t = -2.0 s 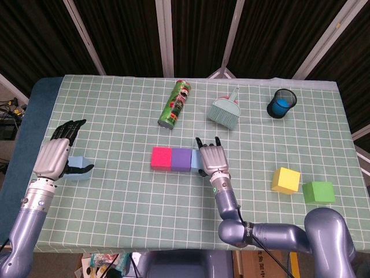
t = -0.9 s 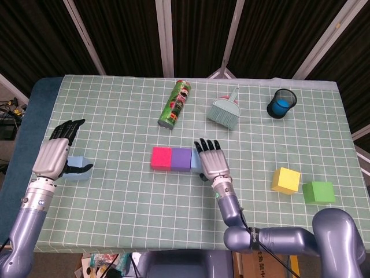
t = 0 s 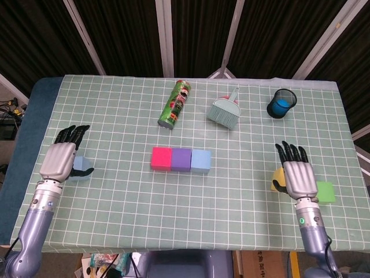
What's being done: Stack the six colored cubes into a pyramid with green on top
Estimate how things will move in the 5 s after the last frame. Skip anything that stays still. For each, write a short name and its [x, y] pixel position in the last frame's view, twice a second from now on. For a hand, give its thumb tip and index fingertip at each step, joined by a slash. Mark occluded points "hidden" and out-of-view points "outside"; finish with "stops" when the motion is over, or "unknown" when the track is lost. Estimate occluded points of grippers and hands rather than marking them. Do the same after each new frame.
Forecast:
left robot hand: [94, 169]/[89, 126] [98, 167]/[103, 135] [111, 176]/[121, 147] [123, 182]/[136, 156] [132, 184]/[145, 158] [138, 185]/[150, 159] [142, 185]/[153, 159] [141, 186]/[153, 159] [137, 184]/[149, 153] [113, 170]/[114, 128] [100, 162]/[94, 117]
right robot hand: [273, 181]/[276, 144] [288, 182]/[295, 146] [289, 181]/[297, 145] [289, 180]/[299, 143] [289, 180]/[298, 143] [288, 181]/[297, 144] [288, 181]/[297, 145] [288, 182]/[296, 146] [288, 183]/[295, 147] [283, 188]/[288, 152] [282, 192]/[287, 158]

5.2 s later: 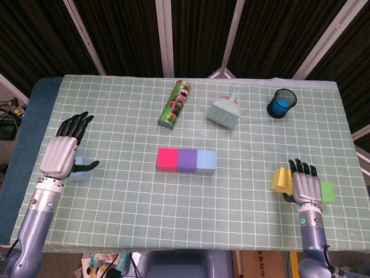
yellow cube: [286, 181] [286, 181] [284, 180] [264, 167] [222, 159] [199, 150] [197, 154] stops
right robot hand: [284, 193]/[290, 160] [287, 191]/[294, 158] [284, 189]/[290, 157] [265, 178]/[268, 142] [225, 170]/[219, 134] [202, 159]/[197, 123] [198, 163]/[195, 128] stops

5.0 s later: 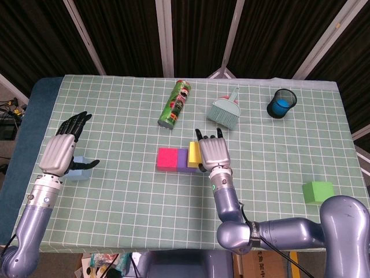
right robot hand: [199, 164]/[197, 129] [199, 165]/[196, 130] [200, 165]/[196, 129] [201, 164]/[197, 130] [202, 164]/[198, 130] [202, 164]/[199, 130] [202, 165]/[199, 130] [203, 166]/[199, 136] [203, 175]/[197, 139] [206, 175]/[201, 138] [222, 171]/[218, 133]

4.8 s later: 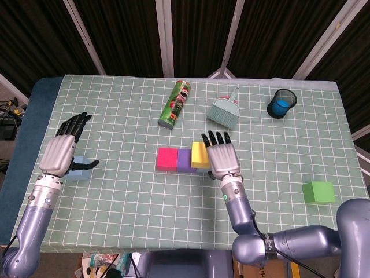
light blue cube: [76, 168] [76, 168] [76, 168] [76, 168] [76, 168] [76, 168] [76, 168] [76, 168] [77, 167] [84, 162] [103, 155]
left robot hand: [99, 161]/[91, 116] [98, 162]/[91, 118] [97, 163]/[91, 119] [95, 167]/[92, 124] [80, 175]/[77, 133] [63, 176]/[58, 137] [66, 180]/[64, 142] [71, 178]/[71, 144] [74, 176]/[76, 143] [81, 172]/[83, 137] [98, 164]/[103, 128]
right robot hand: [209, 172]/[203, 134] [243, 169]/[241, 130] [284, 182]/[290, 142] [306, 192]/[314, 152] [302, 194]/[310, 153] [298, 197]/[305, 157] [298, 197]/[305, 158] [297, 197]/[305, 158] [296, 198]/[303, 158] [296, 198]/[303, 158] [297, 195]/[304, 156]

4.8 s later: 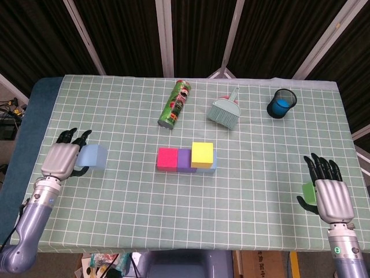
light blue cube: [92, 157] [118, 152] [141, 148] [159, 149] [167, 150] [173, 152] [176, 153] [178, 153] stops
left robot hand: [88, 167]/[91, 131] [114, 161]/[121, 124] [138, 156]/[146, 120] [158, 156]/[166, 122] [167, 157]/[174, 122] [173, 160]/[181, 125] [175, 161]/[185, 125] [177, 162]/[188, 126] stops
right robot hand: [298, 196]/[305, 156] [296, 194]/[305, 154] [299, 193]/[309, 153] stops

